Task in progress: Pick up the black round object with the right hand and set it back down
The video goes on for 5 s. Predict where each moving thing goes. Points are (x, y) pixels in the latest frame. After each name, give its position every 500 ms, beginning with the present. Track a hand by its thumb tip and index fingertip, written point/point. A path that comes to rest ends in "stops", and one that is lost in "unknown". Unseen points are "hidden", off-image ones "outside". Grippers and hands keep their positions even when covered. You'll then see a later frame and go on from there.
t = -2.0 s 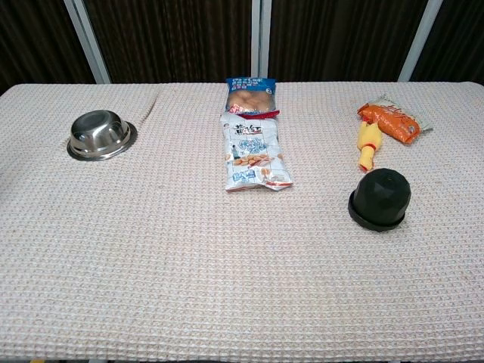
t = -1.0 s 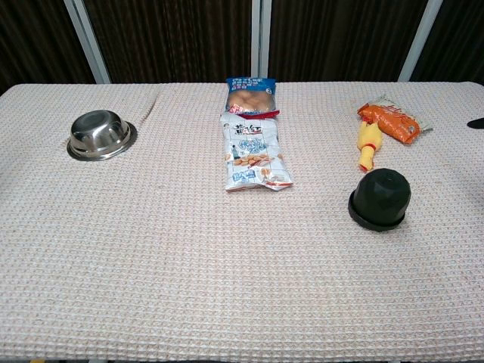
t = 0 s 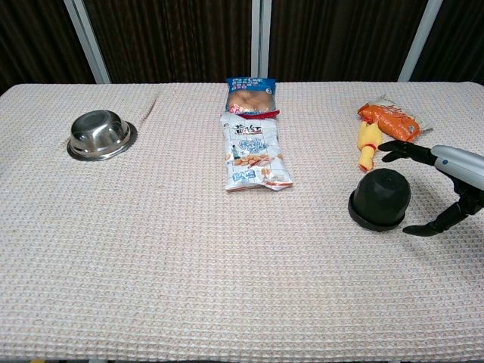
black dice cup cover: (381, 197) (381, 197) (381, 196) (380, 195) (380, 195) (390, 172) (423, 90) (472, 48) (478, 2) (457, 117) (340, 141)
black round dice tray: (377, 208) (377, 208) (376, 207) (376, 207) (376, 207) (385, 184) (413, 107) (464, 61) (472, 6) (450, 128) (335, 155)
right robot hand: (403, 230)/(378, 147) (381, 234)/(359, 154) (383, 229)/(364, 151) (380, 231)/(362, 154) (378, 231)/(360, 154) (387, 207)/(372, 146) (414, 133)/(414, 57) (467, 99)/(473, 21) outside (450, 177)/(442, 113) (340, 177)/(327, 115)

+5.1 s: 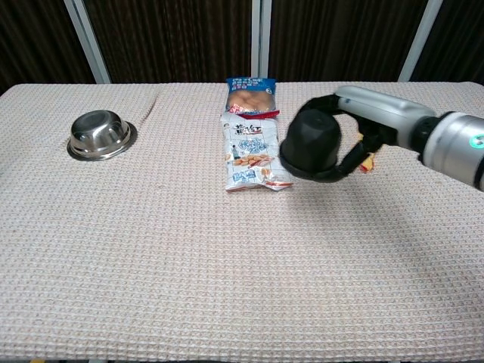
black dice cup cover: (312, 141) (432, 103) (339, 116) (374, 108) (375, 98) (386, 107) (433, 140) (398, 184) (400, 190) (403, 193) (405, 181)
black round dice tray: (308, 156) (426, 118) (335, 131) (368, 123) (369, 114) (380, 123) (428, 154) (395, 195) (396, 201) stops
right robot hand: (313, 177)/(298, 115) (430, 140)/(424, 77) (340, 154)/(328, 87) (375, 145)/(361, 80) (374, 137)/(361, 69) (387, 146)/(373, 77) (436, 176)/(420, 115) (402, 217)/(376, 166) (399, 222)/(375, 160) (402, 219)/(375, 150) (408, 201)/(380, 137)

